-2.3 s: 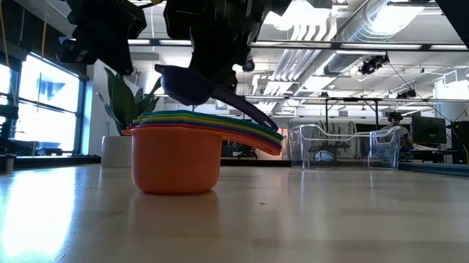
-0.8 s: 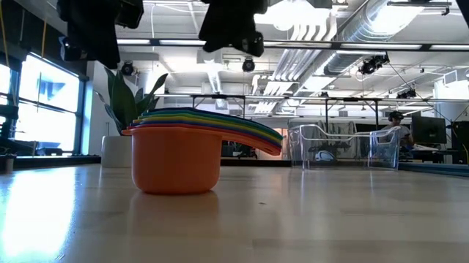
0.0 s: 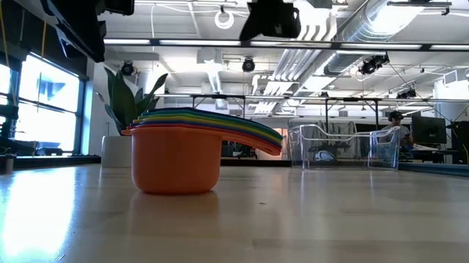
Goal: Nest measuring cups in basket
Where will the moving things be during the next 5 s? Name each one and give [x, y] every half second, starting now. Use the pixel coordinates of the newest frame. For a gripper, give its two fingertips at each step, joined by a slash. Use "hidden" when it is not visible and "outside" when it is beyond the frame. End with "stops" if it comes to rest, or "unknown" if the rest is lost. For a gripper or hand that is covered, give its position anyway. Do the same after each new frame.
purple measuring cup: [198, 126] [198, 126] [198, 126] [198, 126] [196, 147] [235, 186] stops
nested stack of colourful measuring cups: [187, 149] [187, 149] [187, 149] [187, 149] [174, 145] [171, 146] [171, 146] [160, 145] [150, 141] [163, 132] [202, 142]
robot's right gripper: outside/[243, 41] [229, 34]/[233, 63] [232, 84]/[224, 101] [234, 118]/[225, 127] [229, 150]/[221, 154] [228, 149]/[220, 153] [198, 139]/[200, 146] [187, 137]/[191, 143] [181, 135]/[184, 138] [184, 117]/[192, 125] [217, 124]/[225, 132]

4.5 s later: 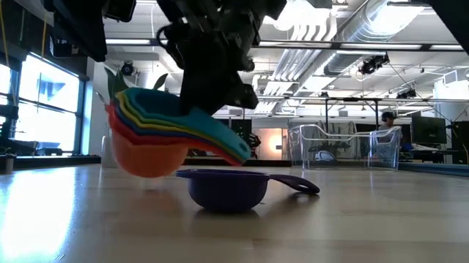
purple measuring cup: [236, 188] [236, 188] [236, 188] [236, 188] [236, 188] [236, 188] [236, 188] [236, 188] [234, 186] [224, 142] [213, 86]
nested stack of colourful measuring cups: [163, 132] [202, 142] [202, 145] [196, 149] stops
robot's left gripper: [102, 60]/[103, 56] [102, 60]/[103, 55] [102, 60]/[103, 56] [102, 60]/[103, 56] [98, 62]/[99, 58] [96, 61]/[97, 57] [92, 52]/[93, 47] stops
robot's right gripper: [184, 117]/[192, 125] [217, 124]/[225, 132] [213, 124]/[225, 134] [213, 108]/[226, 121] [216, 40]/[221, 63] [198, 40]/[189, 57] [193, 125]/[180, 133] [205, 169]/[190, 171] [206, 186]/[203, 186] [208, 134]/[208, 134] [200, 91]/[200, 91]

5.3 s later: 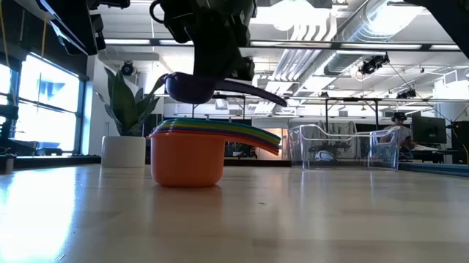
purple measuring cup: [206, 89] [201, 100] [198, 114] [201, 129] stops
robot's right gripper: [198, 97]/[199, 97] [195, 106]/[195, 106] [192, 113]/[193, 114] [196, 100]/[201, 106] [251, 71]/[253, 76] [274, 73]/[272, 77] [277, 69]/[273, 73] [300, 59]/[296, 64] [268, 49]/[265, 57] [244, 77]/[242, 97] [234, 109]/[237, 129]

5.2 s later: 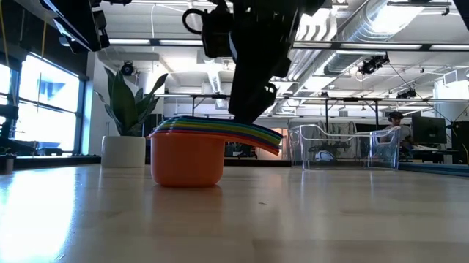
purple measuring cup: [201, 129] [201, 129] [196, 129] [194, 129] [197, 129] [198, 129] [200, 119] [202, 101] [199, 96] [193, 94] [189, 92]
nested stack of colourful measuring cups: [196, 149] [196, 149] [192, 149] [191, 149] [193, 149] [194, 149] [196, 137] [199, 118] [196, 112] [191, 109] [188, 107]
robot's left gripper: [97, 49]/[96, 44] [98, 48]/[96, 43] [98, 48]/[97, 43] [98, 48]/[96, 43] [98, 48]/[97, 43] [98, 48]/[97, 43] [98, 48]/[97, 43] [102, 45]/[101, 39] [106, 42]/[104, 36] [106, 42]/[104, 37] [102, 45]/[100, 39]
robot's right gripper: [232, 114]/[235, 133] [229, 150]/[236, 159] [232, 154]/[236, 158] [231, 154]/[235, 157] [237, 155]/[242, 159] [237, 155]/[242, 159] [236, 155]/[241, 159] [230, 115]/[237, 122] [229, 114]/[236, 120] [213, 108]/[222, 114] [207, 104]/[217, 111]

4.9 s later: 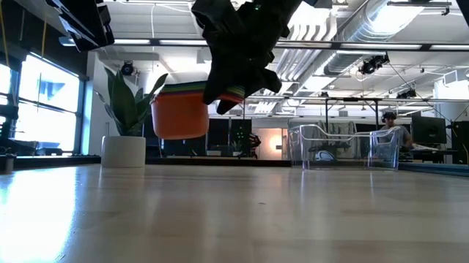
purple measuring cup: [189, 93] [191, 90] [194, 117] [199, 126] [174, 169] [173, 170] [173, 170] [173, 170] [173, 170] [173, 170] [155, 171]
nested stack of colourful measuring cups: [188, 107] [190, 106] [195, 134] [210, 138] [228, 153] [228, 153] [228, 153] [228, 153] [227, 153] [217, 152] [199, 122]
robot's left gripper: [104, 43]/[102, 38] [103, 48]/[101, 42] [111, 51]/[110, 47] [111, 52]/[109, 47] [111, 52]/[109, 47] [111, 52]/[109, 47] [111, 52]/[109, 47] [111, 51]/[109, 47] [112, 51]/[110, 46] [111, 51]/[110, 46] [105, 48]/[103, 43]
robot's right gripper: [207, 104]/[217, 111] [208, 97]/[218, 104] [216, 124]/[226, 130] [220, 136]/[227, 141] [224, 139]/[233, 144] [222, 138]/[234, 145] [217, 133]/[240, 147] [209, 155]/[234, 166] [213, 165]/[231, 171] [210, 169]/[216, 172] [191, 127]/[196, 132]

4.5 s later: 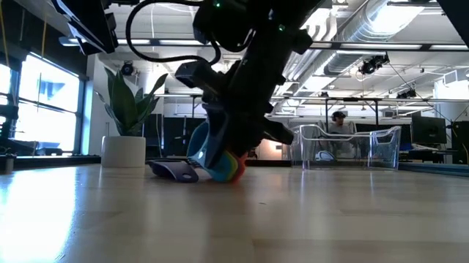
purple measuring cup: [173, 170] [155, 171] stops
nested stack of colourful measuring cups: [217, 152] [199, 122] [202, 128] [204, 135] [207, 141] [211, 145] [212, 149] [212, 152] stops
robot's right gripper: [210, 169]/[216, 172] [191, 127]/[196, 132] [204, 85]/[205, 91] [219, 104]/[219, 110] [222, 125]/[222, 131] [225, 138]/[226, 144] [226, 141]/[228, 150] [226, 136]/[232, 159] [234, 127]/[241, 150] [242, 103]/[252, 121] [212, 78]/[230, 97]

